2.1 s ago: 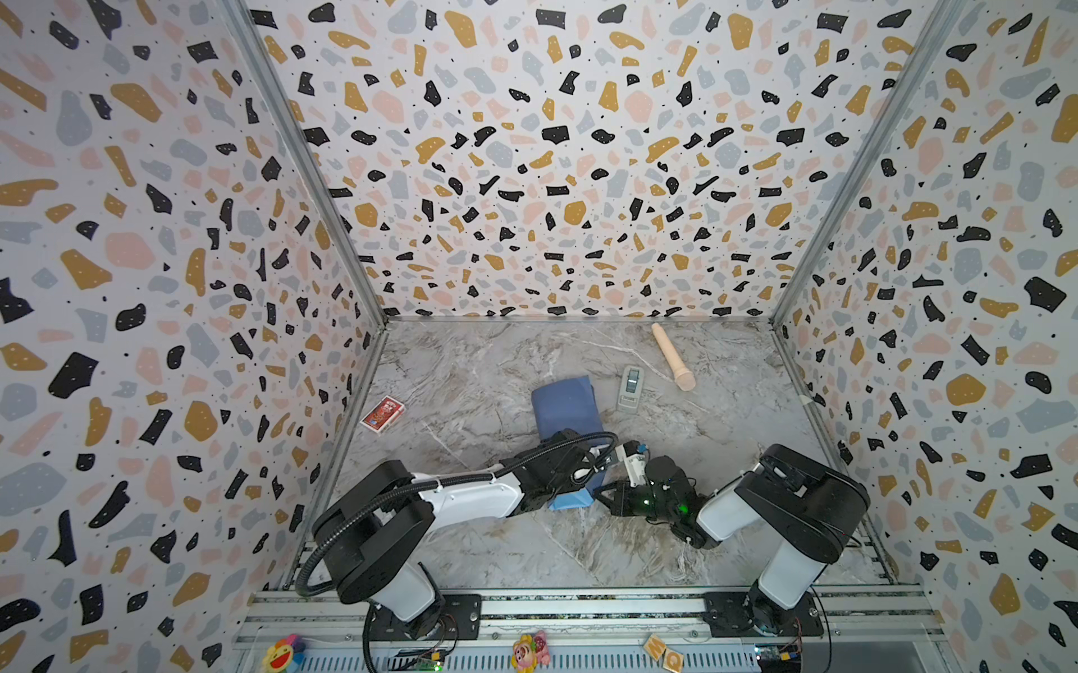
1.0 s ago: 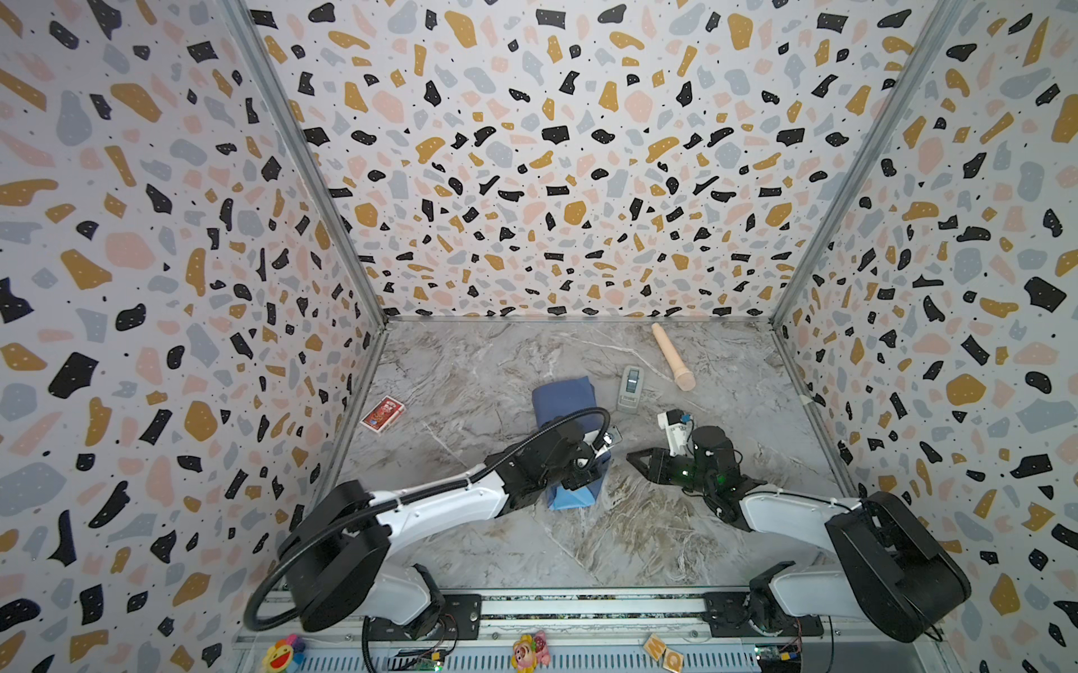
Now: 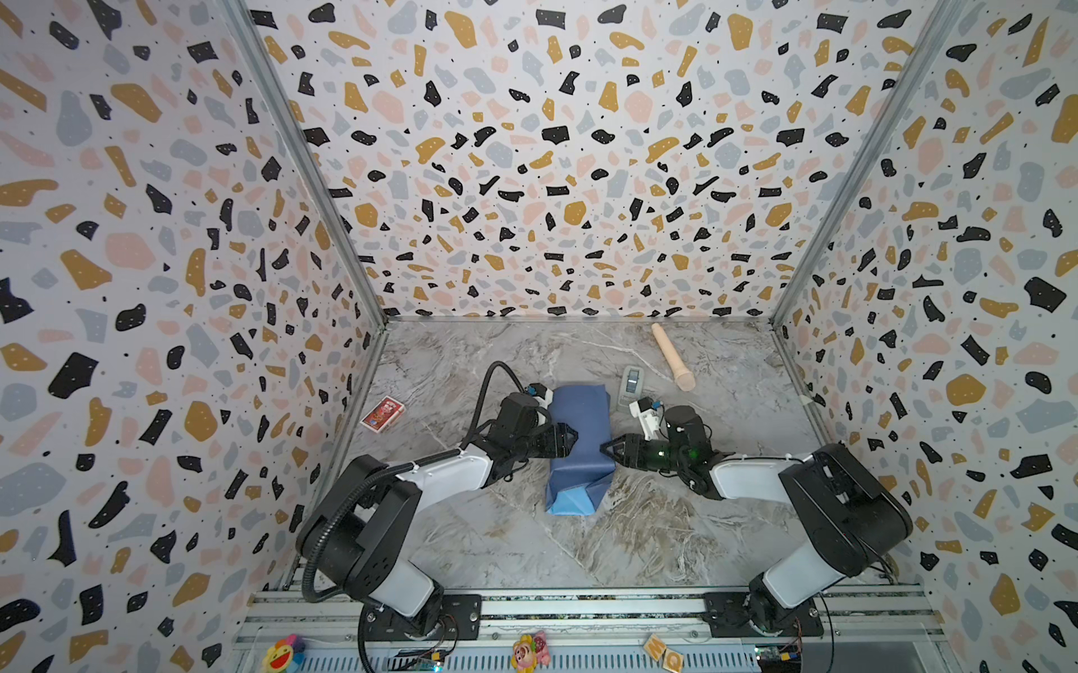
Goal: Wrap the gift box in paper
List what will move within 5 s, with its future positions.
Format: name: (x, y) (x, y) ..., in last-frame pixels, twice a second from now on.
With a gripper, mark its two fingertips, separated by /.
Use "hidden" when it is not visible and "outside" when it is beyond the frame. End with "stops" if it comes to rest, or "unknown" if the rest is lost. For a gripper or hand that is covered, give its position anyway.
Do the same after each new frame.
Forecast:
robot's left gripper: (554, 434)/(577, 434) (513, 439)/(529, 437) (534, 477)/(540, 477) (552, 484)/(556, 485) (556, 485)/(561, 485) (561, 483)/(567, 483) (565, 484)/(572, 485) (567, 486)/(576, 486) (569, 484)/(581, 485) (572, 481)/(577, 482) (580, 488)/(583, 489)
robot's right gripper: (601, 448)/(609, 450) (607, 439)/(620, 437) (579, 454)/(586, 451) stops

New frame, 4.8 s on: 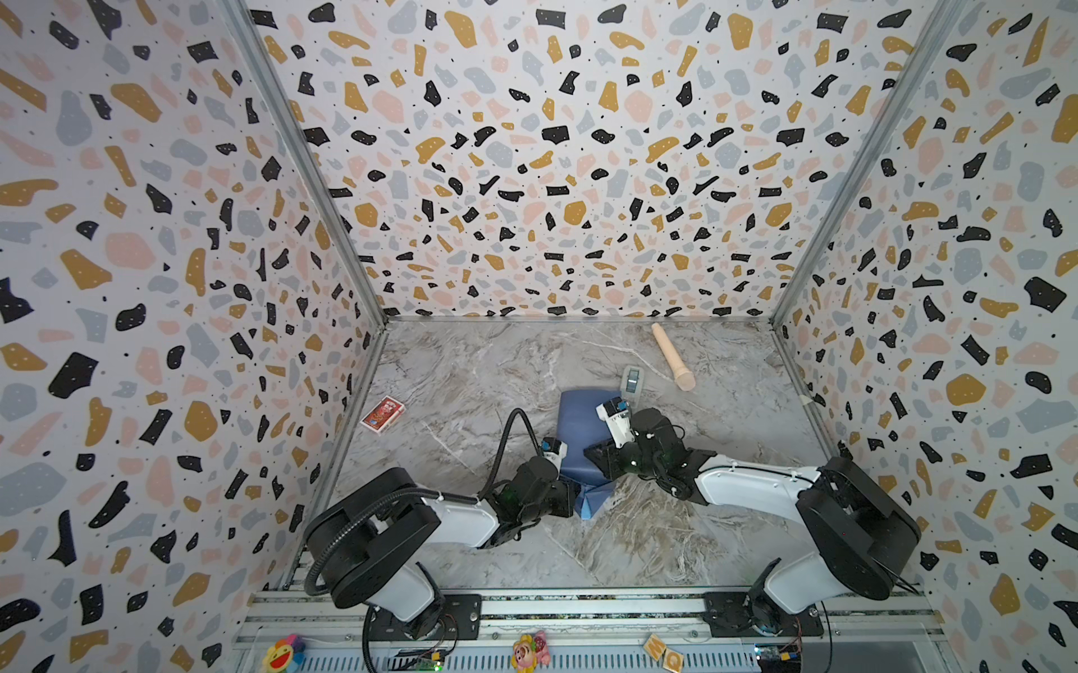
robot's left gripper: (577, 486)/(580, 486) (581, 486)/(585, 486) (572, 482)/(579, 483) (571, 487)/(575, 488) (559, 485)/(567, 487) (572, 482)/(576, 483) (577, 483)/(582, 484) (574, 479)/(587, 482) (535, 454)/(557, 454) (561, 447)/(582, 446) (547, 460)/(573, 460)
robot's right gripper: (583, 453)/(588, 451) (583, 453)/(588, 451) (583, 453)/(588, 452) (583, 453)/(588, 452) (584, 453)/(588, 452) (584, 453)/(588, 451) (584, 454)/(588, 452) (584, 453)/(590, 451) (602, 452)/(616, 446) (601, 456)/(617, 457) (613, 432)/(629, 432)

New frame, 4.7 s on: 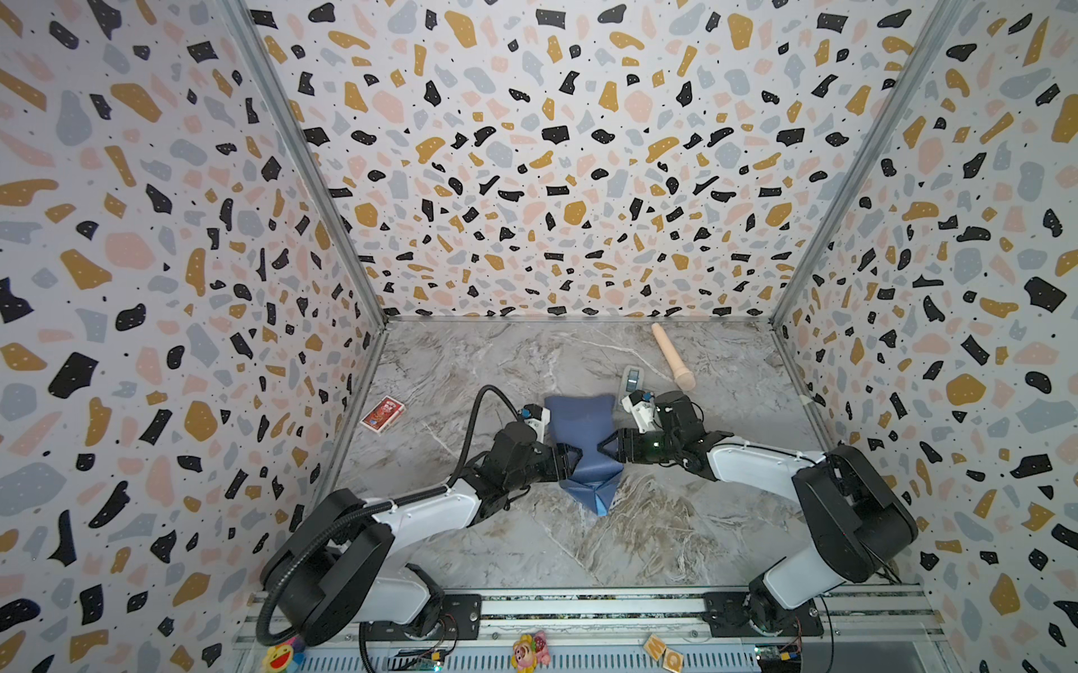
robot's left gripper: (561, 454)/(582, 453) (535, 461)/(561, 463) (540, 475)/(565, 481) (542, 474)/(566, 481) (544, 474)/(567, 482) (544, 475)/(568, 483) (546, 474)/(569, 482) (546, 477)/(569, 485) (549, 482)/(570, 491) (594, 502)/(607, 508) (606, 503)/(618, 505)
robot's right gripper: (597, 447)/(613, 448) (626, 453)/(642, 452) (614, 500)/(625, 502) (609, 499)/(616, 502) (610, 499)/(614, 501) (606, 496)/(611, 498) (604, 497)/(612, 497) (605, 496)/(611, 495) (606, 497)/(608, 497) (630, 478)/(633, 478) (644, 478)/(647, 478)

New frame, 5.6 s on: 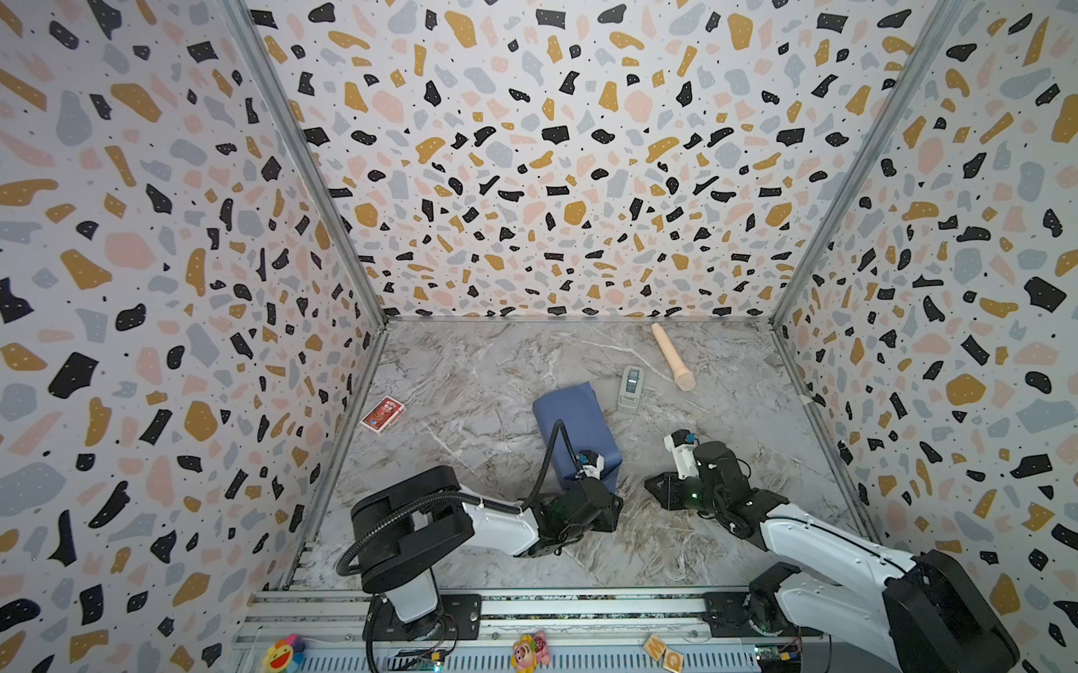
robot's left gripper: (610, 501)/(623, 501) (608, 503)/(621, 502) (610, 496)/(620, 495) (610, 493)/(618, 492) (612, 488)/(615, 487) (613, 484)/(613, 484) (612, 481)/(612, 481) (614, 478)/(614, 478) (594, 492)/(603, 492) (571, 497)/(586, 498) (567, 499)/(584, 499)
robot's right gripper: (644, 483)/(648, 483) (645, 486)/(649, 486) (645, 487)/(650, 487) (645, 488)/(650, 487) (646, 490)/(651, 490) (642, 495)/(646, 495) (627, 502)/(629, 502) (616, 493)/(617, 493) (626, 486)/(629, 486) (610, 490)/(613, 490) (591, 499)/(593, 499)

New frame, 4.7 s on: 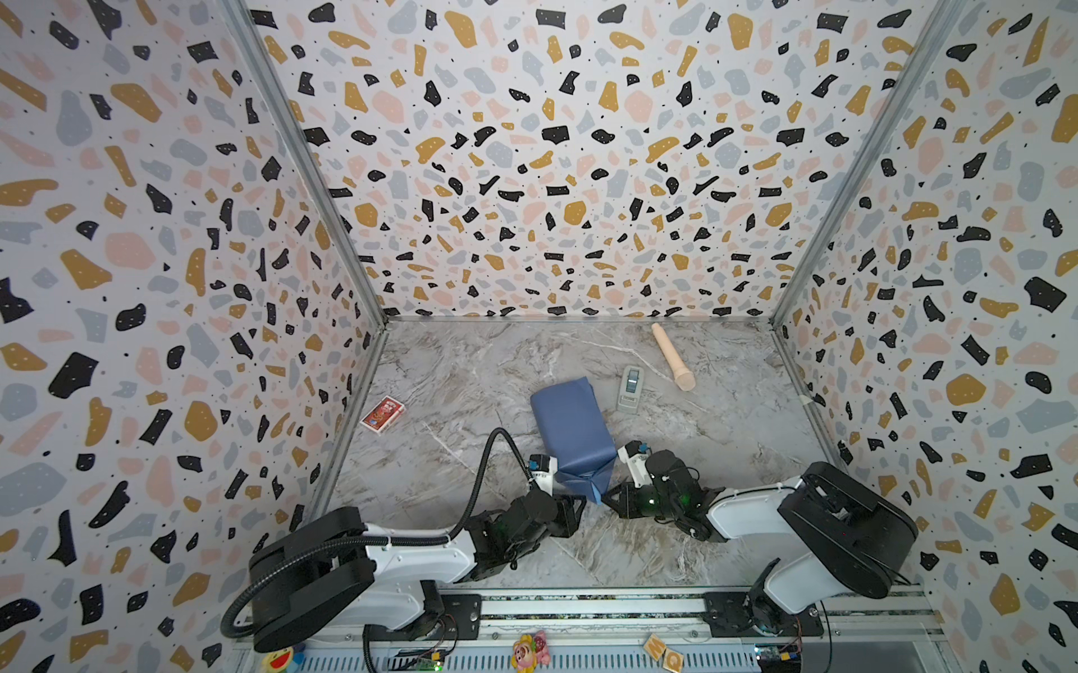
robot's left gripper: (569, 497)/(585, 498) (578, 500)/(594, 500) (589, 497)/(601, 496) (593, 493)/(602, 493) (595, 491)/(602, 490) (597, 486)/(597, 486) (599, 482)/(599, 482) (599, 479)/(599, 479) (582, 482)/(596, 484) (578, 476)/(594, 490) (573, 482)/(582, 498)

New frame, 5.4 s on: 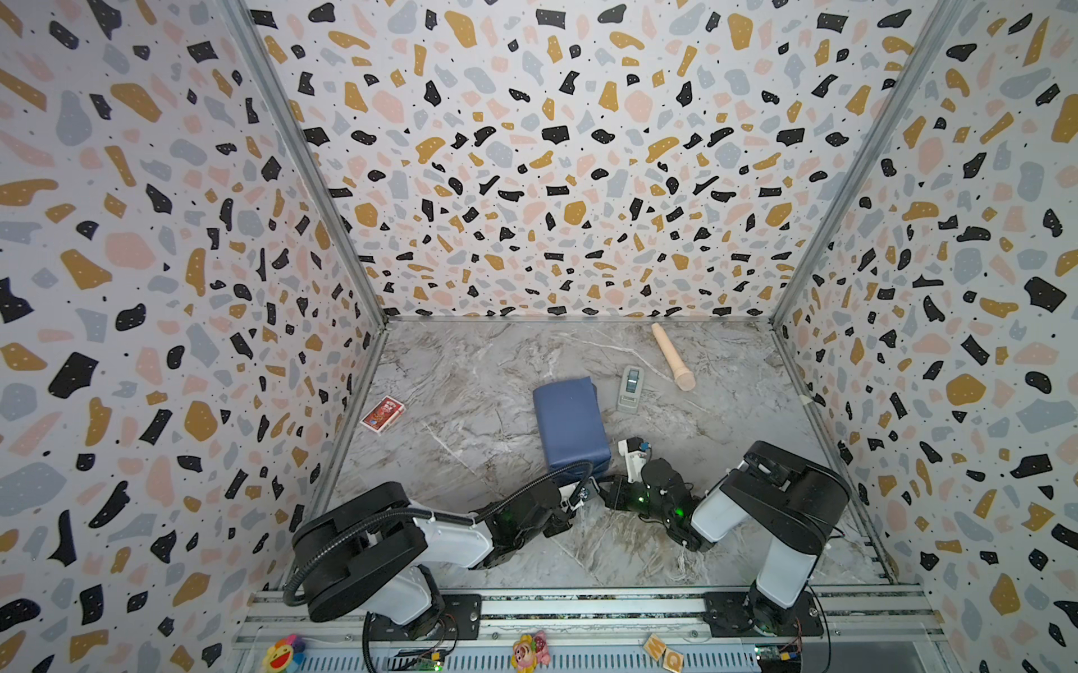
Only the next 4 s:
robot's right gripper: (592, 481)/(592, 481) (592, 481)/(593, 481) (592, 481)/(593, 481) (596, 485)/(597, 485) (619, 481)/(628, 481) (599, 457)/(615, 456) stops

